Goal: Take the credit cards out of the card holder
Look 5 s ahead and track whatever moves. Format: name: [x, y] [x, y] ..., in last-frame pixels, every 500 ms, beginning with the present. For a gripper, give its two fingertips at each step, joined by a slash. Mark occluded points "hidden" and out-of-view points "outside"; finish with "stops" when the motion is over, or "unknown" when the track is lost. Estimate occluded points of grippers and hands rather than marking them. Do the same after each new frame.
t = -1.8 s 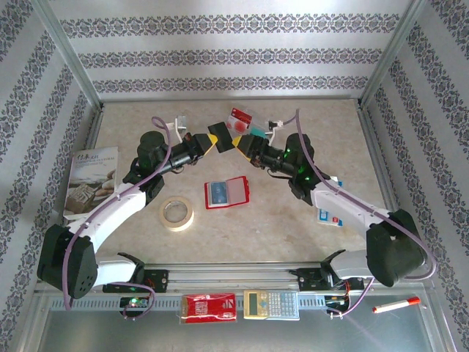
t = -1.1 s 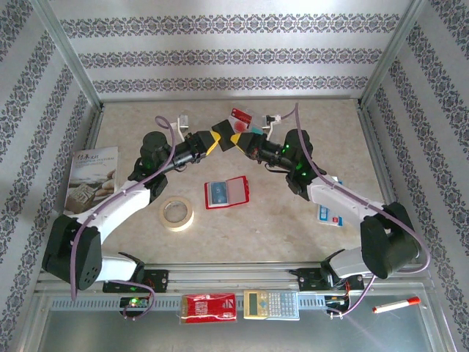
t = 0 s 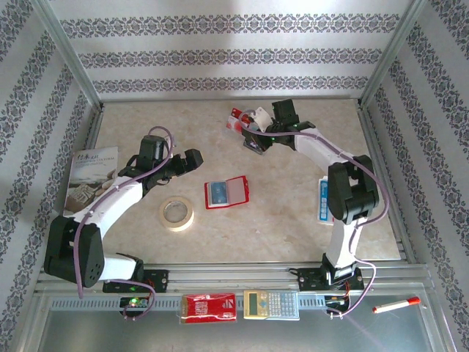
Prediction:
robot's left gripper: [181, 167]/[201, 159] [182, 171]/[201, 163] [183, 173]/[202, 165] [182, 173]/[202, 165] [183, 174]/[202, 165] [183, 174]/[202, 165] [181, 174]/[201, 165] [170, 170]/[190, 161] [176, 174]/[195, 165] [190, 182]/[203, 174] [208, 192]/[214, 188]
robot's right gripper: [255, 136]/[255, 136] [256, 137]/[256, 137] [257, 137]/[257, 136] [258, 137]/[258, 137] [258, 139]/[259, 139] [258, 138]/[261, 135] [236, 147]/[244, 143] [217, 187]/[229, 184] [225, 197]/[240, 194] [226, 199]/[238, 197] [227, 198]/[237, 197]

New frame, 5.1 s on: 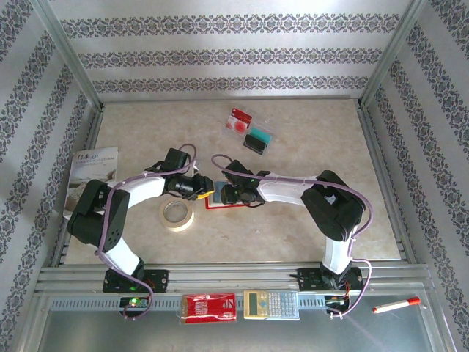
robot's left gripper: [209, 194]/[215, 190] [211, 189]/[217, 186] [212, 188]/[217, 186] [212, 189]/[217, 187] [213, 187]/[218, 185] [212, 187]/[217, 186] [216, 189]/[220, 188] [216, 188]/[219, 187] [217, 188]/[221, 187] [223, 184]/[227, 183] [212, 187]/[218, 186]
robot's right gripper: [227, 198]/[237, 197] [226, 197]/[236, 197] [226, 197]/[235, 197] [226, 197]/[235, 197] [227, 197]/[235, 196] [226, 197]/[234, 196] [227, 197]/[234, 196] [228, 197]/[235, 197] [230, 191]/[238, 191] [239, 187]/[247, 187] [239, 188]/[248, 188]

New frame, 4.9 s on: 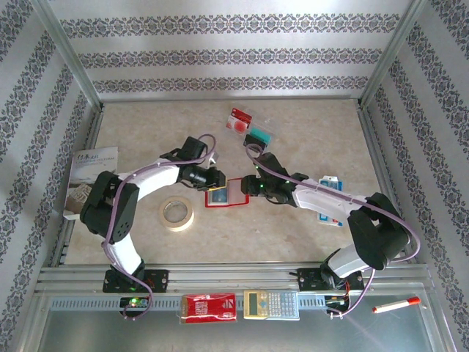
blue credit card: [220, 191] [220, 191] [222, 191] [223, 191] [225, 191] [230, 191] [236, 191] stops
robot's left gripper: [221, 187]/[226, 185] [204, 188]/[210, 185] [210, 192]/[215, 189] [214, 193]/[218, 191] [218, 193]/[222, 192] [221, 191]/[224, 189] [235, 189]/[242, 185] [229, 182]/[238, 177] [210, 179]/[219, 173] [221, 184]/[227, 180] [226, 191]/[231, 189]
robot's right gripper: [243, 186]/[252, 186] [225, 194]/[235, 193] [229, 197]/[237, 196] [230, 197]/[237, 196] [230, 197]/[237, 196] [235, 185]/[241, 185] [248, 173]/[258, 175] [247, 173]/[262, 175] [230, 181]/[241, 182] [236, 184]/[245, 185] [241, 188]/[245, 188]

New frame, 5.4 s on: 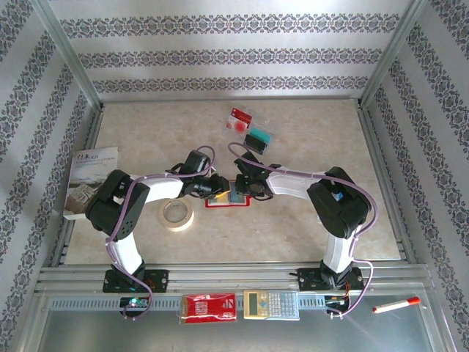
blue credit card: [237, 191] [236, 191] [235, 191] [233, 191] [225, 187] [217, 184] [216, 175] [220, 163] [225, 151] [231, 141] [235, 133]
robot's left gripper: [226, 192]/[230, 190] [228, 191]/[230, 190] [226, 192]/[228, 191] [227, 192]/[228, 191] [221, 190]/[221, 190] [212, 186]/[212, 186] [212, 169]/[212, 168] [218, 150]/[218, 149] [219, 148]/[219, 148] [211, 156]/[214, 151] [175, 173]/[192, 164]
robot's right gripper: [240, 189]/[244, 190] [239, 188]/[243, 189] [238, 188]/[243, 189] [238, 188]/[242, 189] [239, 188]/[243, 190] [239, 180]/[245, 182] [246, 160]/[255, 166] [239, 150]/[243, 157] [233, 151]/[234, 153] [234, 153]/[234, 153] [241, 130]/[242, 130]

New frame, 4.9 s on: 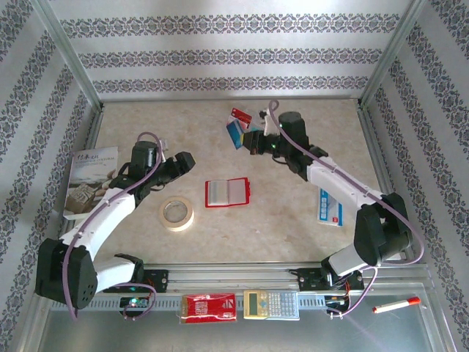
blue credit card: [236, 134] [232, 126] [228, 119] [231, 123] [235, 127] [235, 128] [235, 129] [235, 130] stops
robot's left gripper: [179, 170]/[193, 161] [168, 174]/[190, 166] [171, 177]/[193, 170] [174, 180]/[195, 172] stops
robot's right gripper: [241, 138]/[242, 138] [237, 117]/[237, 117] [232, 119]/[233, 119] [236, 128]/[236, 128] [238, 128]/[238, 128] [239, 128]/[239, 128] [238, 131]/[241, 128] [238, 129]/[240, 127] [225, 141]/[227, 138] [233, 136]/[237, 133] [236, 136]/[240, 133]

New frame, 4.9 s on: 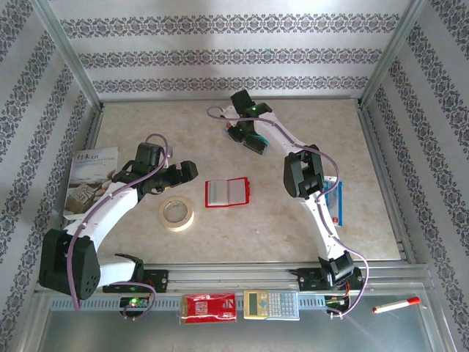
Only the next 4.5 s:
robot's left gripper: [174, 180]/[195, 172] [174, 180]/[195, 172] [174, 180]/[195, 172] [174, 180]/[195, 173] [175, 180]/[196, 173] [178, 183]/[198, 174] [183, 184]/[202, 175] [192, 190]/[207, 183] [209, 195]/[214, 192] [211, 199]/[216, 196]
robot's right gripper: [236, 136]/[239, 133] [234, 135]/[238, 131] [232, 139]/[237, 134] [236, 139]/[241, 134] [235, 138]/[241, 135] [225, 175]/[236, 172] [221, 194]/[233, 192] [224, 196]/[233, 195] stops

